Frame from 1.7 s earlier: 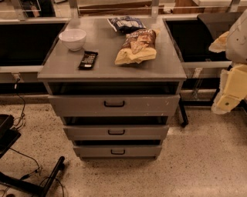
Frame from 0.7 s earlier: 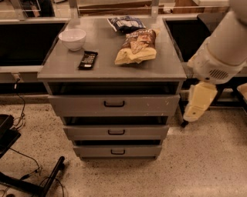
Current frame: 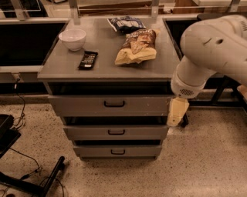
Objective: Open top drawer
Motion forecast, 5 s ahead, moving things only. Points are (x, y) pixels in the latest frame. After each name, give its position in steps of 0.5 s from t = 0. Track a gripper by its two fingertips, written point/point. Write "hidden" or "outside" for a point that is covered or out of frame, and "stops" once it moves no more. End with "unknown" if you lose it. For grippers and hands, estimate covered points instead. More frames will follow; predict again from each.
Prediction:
grey top drawer: (114, 98) (114, 98) (114, 98) (114, 98) (114, 98) (114, 98) (114, 100) (114, 105) (114, 108) (114, 109) (113, 111)
robot gripper: (172, 125)/(169, 120) (167, 124)/(164, 119) (162, 125)/(159, 120) (156, 126)/(155, 122) (153, 125)/(152, 120) (152, 123)/(151, 116) (154, 118)/(152, 112) (156, 117)/(155, 112) (158, 120)/(157, 115) (160, 121)/(158, 117) (163, 125)/(161, 121)

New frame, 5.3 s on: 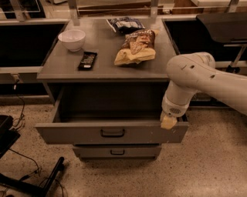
grey top drawer: (113, 113) (113, 116) (113, 117) (113, 117) (113, 117) (113, 117) (113, 117) (113, 117) (113, 118) (112, 122) (112, 127)
robot gripper: (166, 129)/(164, 124) (177, 142)/(174, 136) (186, 159)/(182, 152) (182, 156)/(178, 149) (174, 148)/(169, 142) (165, 155)/(162, 145) (167, 163)/(164, 157) (166, 164)/(163, 157) (161, 164)/(158, 156) (164, 160)/(161, 152) (164, 161)/(161, 153)

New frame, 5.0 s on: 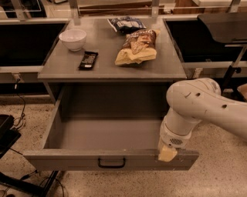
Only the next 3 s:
grey top drawer: (112, 127) (112, 129) (111, 131) (111, 133) stops
robot gripper: (164, 161)/(161, 153) (170, 164)/(166, 156) (172, 167)/(167, 158) (176, 171)/(170, 161) (177, 173)/(172, 163) (178, 184)/(175, 175) (182, 192)/(178, 185)

